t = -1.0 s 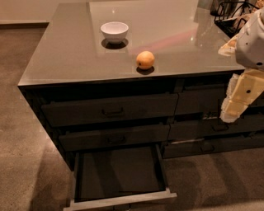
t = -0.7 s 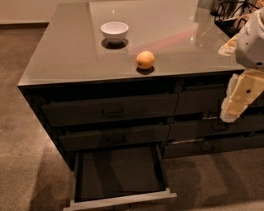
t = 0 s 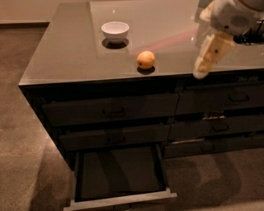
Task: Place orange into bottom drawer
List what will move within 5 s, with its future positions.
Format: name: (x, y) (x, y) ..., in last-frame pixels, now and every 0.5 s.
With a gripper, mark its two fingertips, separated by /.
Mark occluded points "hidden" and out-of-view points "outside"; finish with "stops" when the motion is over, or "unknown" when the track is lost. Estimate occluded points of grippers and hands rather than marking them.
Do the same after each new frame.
orange: (145, 60) (145, 60) (145, 60) (145, 60) (145, 60) (145, 60) (144, 61) (141, 61) (137, 57) (153, 59) (177, 75)
robot gripper: (200, 75)/(201, 16) (183, 51)/(191, 0) (179, 46)/(191, 0) (166, 52)/(180, 8) (151, 61)/(166, 25) (144, 72)/(160, 39) (140, 73)/(150, 50) (137, 69)/(142, 56) (134, 65)/(138, 52) (149, 69)/(152, 53) (175, 87)/(176, 68)

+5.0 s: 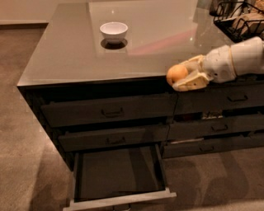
orange: (177, 75) (179, 95) (180, 115) (180, 128) (176, 134) (171, 141) (169, 144) (159, 152) (147, 162) (140, 164) (132, 167)
robot gripper: (175, 87)/(176, 68) (176, 106)/(178, 87) (178, 125)/(180, 106) (178, 138)/(180, 119) (174, 144)/(176, 125) (170, 150)/(171, 132) (167, 153)/(168, 136) (159, 160)/(159, 143) (148, 170)/(146, 153) (141, 172)/(139, 156) (133, 175)/(131, 159)

